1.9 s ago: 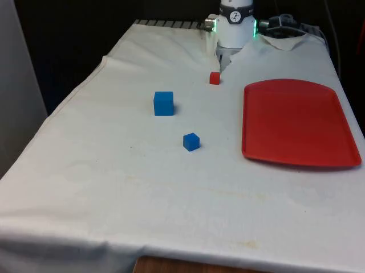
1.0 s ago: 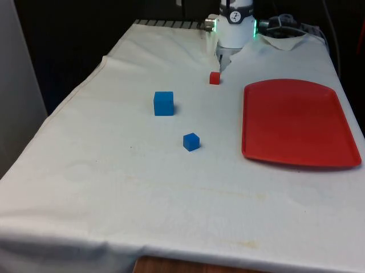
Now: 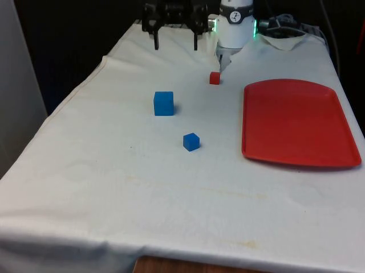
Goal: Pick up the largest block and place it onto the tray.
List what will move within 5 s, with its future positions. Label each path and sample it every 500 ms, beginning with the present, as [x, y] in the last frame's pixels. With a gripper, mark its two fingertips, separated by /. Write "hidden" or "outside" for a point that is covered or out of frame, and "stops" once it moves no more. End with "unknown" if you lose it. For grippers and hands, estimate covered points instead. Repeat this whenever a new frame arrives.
large blue cube: [164, 104] [164, 104] [164, 104] [164, 104] [164, 104] [164, 104] [163, 104] [161, 104] [160, 104] [163, 94] [165, 85]
black two-finger gripper: [157, 49]/[196, 49] [150, 63]/[187, 65] [145, 73]/[182, 75] [145, 82]/[180, 84] [148, 91]/[182, 92] [145, 98]/[179, 99] [146, 101]/[176, 102] [148, 104]/[174, 105] [150, 107]/[171, 108] [152, 100]/[174, 100] [155, 90]/[177, 90]

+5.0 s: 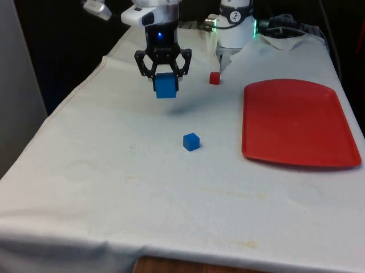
large blue cube: [165, 85] [172, 75] [183, 67] [200, 66] [218, 56] [240, 48] [260, 43] [271, 42] [284, 51] [293, 67] [295, 85]
black two-finger gripper: [155, 90]/[177, 90] [161, 80]/[185, 80] [172, 73]/[196, 71] [188, 72]/[212, 71] [206, 63]/[231, 60] [228, 56]/[254, 52] [246, 51]/[273, 47] [257, 49]/[285, 47] [269, 57]/[297, 56] [278, 73]/[305, 73] [280, 90]/[307, 90]

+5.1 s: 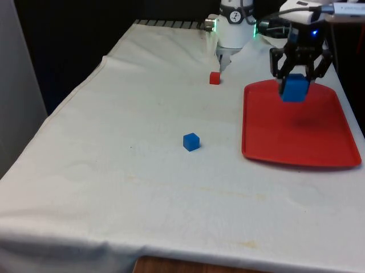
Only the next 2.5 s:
large blue cube: [295, 88] [290, 104] [288, 112] [288, 118] stops
black two-finger gripper: [281, 94]/[307, 94] [276, 109]/[302, 109] [273, 116]/[303, 117] [270, 122]/[306, 122] [273, 117]/[311, 117] [280, 105]/[319, 103]

